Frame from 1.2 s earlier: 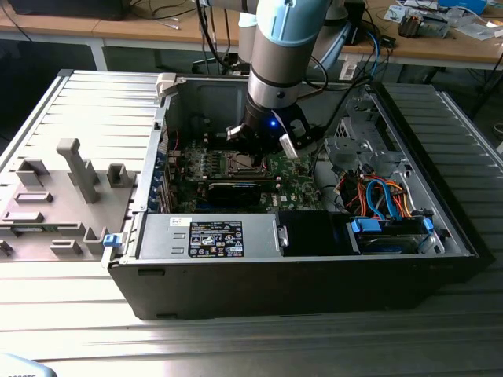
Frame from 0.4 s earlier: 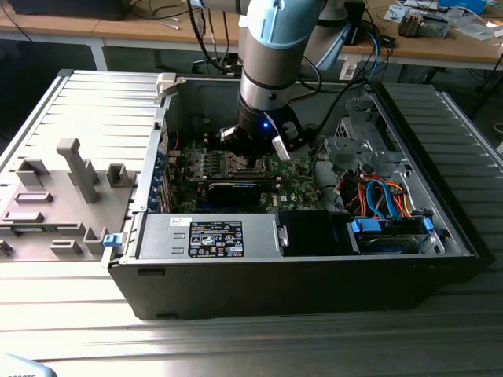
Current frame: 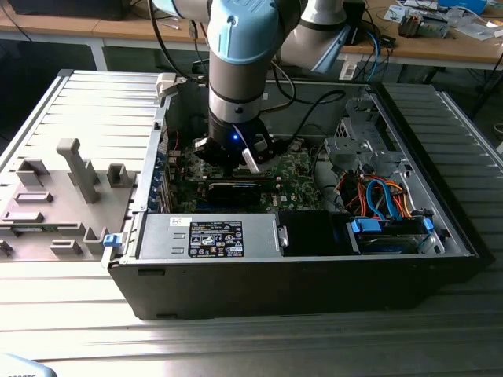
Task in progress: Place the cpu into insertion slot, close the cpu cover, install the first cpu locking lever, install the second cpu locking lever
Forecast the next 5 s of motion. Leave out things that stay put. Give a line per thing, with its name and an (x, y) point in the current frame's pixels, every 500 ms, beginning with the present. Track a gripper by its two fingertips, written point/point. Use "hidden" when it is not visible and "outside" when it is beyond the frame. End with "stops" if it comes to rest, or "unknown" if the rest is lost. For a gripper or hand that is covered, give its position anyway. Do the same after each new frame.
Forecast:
gripper: (229, 174)/(229, 174) (228, 175)/(228, 175) (227, 174)/(227, 174) (226, 173)/(225, 173) (225, 174)/(225, 174) (224, 174)/(224, 174) (225, 172)/(225, 172) (233, 170)/(233, 170) (245, 166)/(244, 166) (245, 161)/(245, 161) (246, 159)/(246, 159)

